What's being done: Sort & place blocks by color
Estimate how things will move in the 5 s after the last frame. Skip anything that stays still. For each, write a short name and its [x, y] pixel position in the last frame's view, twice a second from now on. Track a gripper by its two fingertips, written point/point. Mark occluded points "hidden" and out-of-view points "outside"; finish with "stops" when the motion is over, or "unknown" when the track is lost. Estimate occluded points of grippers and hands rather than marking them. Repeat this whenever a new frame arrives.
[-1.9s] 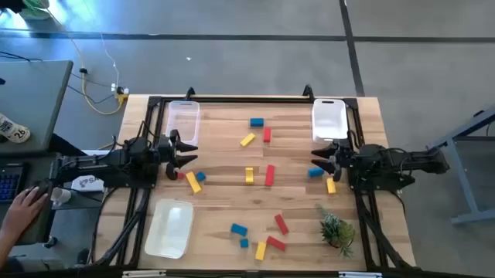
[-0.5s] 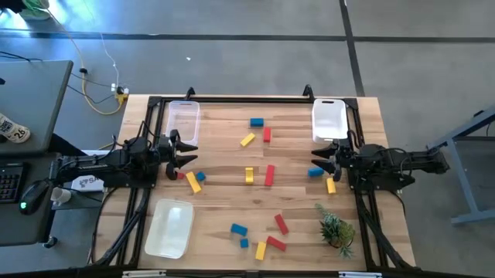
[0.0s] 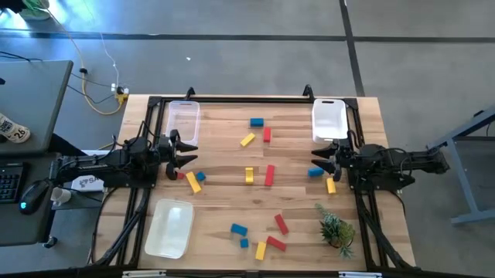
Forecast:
robot's right gripper: [311, 160]/[311, 153] [311, 160]/[311, 153] [311, 160]/[311, 153] [311, 160]/[311, 153] [311, 160]/[311, 153] [311, 154]/[312, 149] [321, 134]/[321, 130] [330, 124]/[329, 121] [320, 124]/[324, 118] [313, 141]/[319, 132] [310, 166]/[313, 155]

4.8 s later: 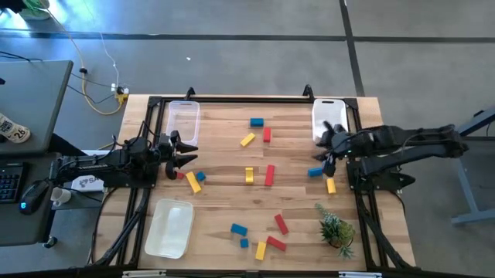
blue rectangular block: [316, 171] hidden hidden hidden hidden hidden hidden hidden hidden [325, 123] [324, 123]
robot's right gripper: [312, 157]/[316, 147] [310, 173]/[311, 162] [314, 178]/[313, 167] [314, 178]/[314, 167] [315, 179]/[315, 173] [311, 175]/[313, 170] [298, 143]/[302, 140] [313, 117]/[318, 115] [322, 118]/[326, 116] [322, 124]/[327, 122] [321, 125]/[329, 122]

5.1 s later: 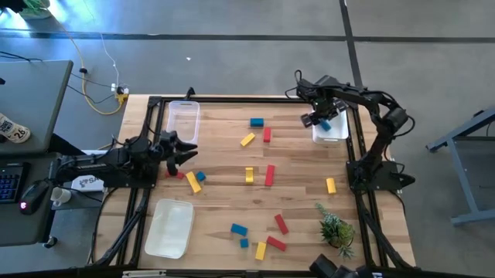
robot's left gripper: [198, 147]/[198, 153] [197, 146]/[198, 153] [197, 140]/[198, 150] [194, 150]/[194, 162] [196, 164]/[192, 176] [195, 176]/[189, 186] [196, 179]/[189, 189] [197, 180]/[190, 190] [195, 183]/[192, 188] [201, 178]/[199, 182] [204, 147]/[204, 151]
robot's right gripper: [321, 124]/[329, 121] [315, 118]/[323, 115] [311, 116]/[319, 113] [310, 117]/[318, 114] [308, 116]/[316, 113] [307, 115]/[316, 112] [307, 115]/[316, 112] [307, 115]/[315, 112] [307, 115]/[315, 112] [307, 116]/[315, 113] [303, 120]/[311, 116]

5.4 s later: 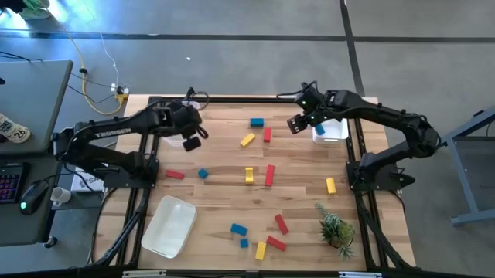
long red block: [269, 175] [269, 175] [269, 175] [269, 175] [269, 175] [269, 175] [269, 175] [269, 175] [268, 175] hidden [235, 138]
robot's left gripper: [192, 122]/[194, 126] [183, 121]/[186, 126] [182, 120]/[187, 127] [188, 128]/[194, 135] [191, 132]/[197, 138] [192, 133]/[197, 139] [192, 133]/[197, 139] [192, 132]/[198, 138] [194, 131]/[199, 137] [195, 132]/[200, 138] [202, 134]/[209, 136]
robot's right gripper: [296, 124]/[303, 120] [290, 134]/[297, 130] [286, 143]/[292, 136] [278, 151]/[277, 141] [276, 167]/[270, 158] [276, 172]/[269, 167] [275, 174]/[267, 170] [272, 175]/[265, 170] [272, 177]/[268, 174] [265, 170]/[263, 166] [245, 149]/[245, 144]

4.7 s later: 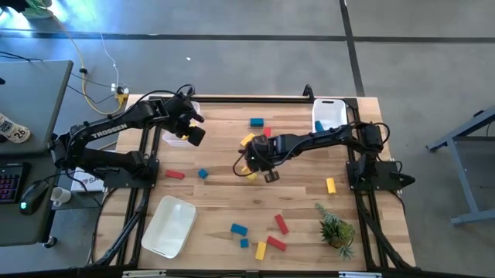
long red block: hidden [235, 138] [230, 126] [226, 124] [224, 124] [224, 123] [224, 121] [220, 122] [210, 137] [197, 165] [189, 189]
robot's left gripper: [195, 134]/[201, 138] [210, 130]/[216, 132] [218, 125]/[223, 126] [219, 121]/[223, 122] [222, 118]/[223, 119] [221, 119]/[224, 120] [223, 121]/[223, 122] [221, 123]/[222, 123] [204, 133]/[205, 133] [185, 173]/[185, 174] [169, 201]/[169, 202]
robot's right gripper: [259, 163]/[257, 158] [240, 140]/[240, 134] [233, 128]/[234, 123] [228, 127]/[229, 122] [228, 127]/[229, 122] [228, 125]/[229, 120] [228, 124]/[229, 118] [227, 126]/[229, 118] [226, 126]/[229, 119] [234, 114]/[237, 107] [242, 107]/[245, 101]

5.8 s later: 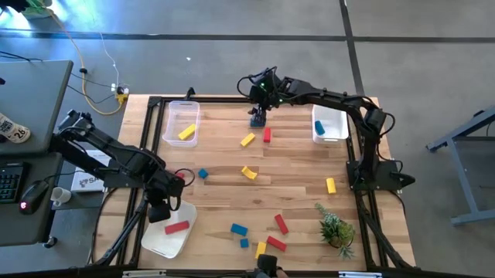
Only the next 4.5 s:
blue rectangular block: [257, 122] [257, 122] [257, 122] [257, 122] [257, 122] [260, 120] [267, 114] [275, 104] hidden hidden
robot's left gripper: [159, 213]/[160, 219] [162, 211]/[163, 217] [192, 180]/[193, 186] [212, 151]/[214, 156] [211, 140]/[215, 145] stops
robot's right gripper: [248, 113]/[251, 104] [250, 117]/[251, 108] [253, 123]/[254, 115] [256, 124]/[257, 115] [259, 127]/[260, 119] [261, 127]/[263, 123] [267, 119]/[269, 115] [281, 106]/[283, 101] [310, 99]/[315, 95] [325, 111]/[330, 108]

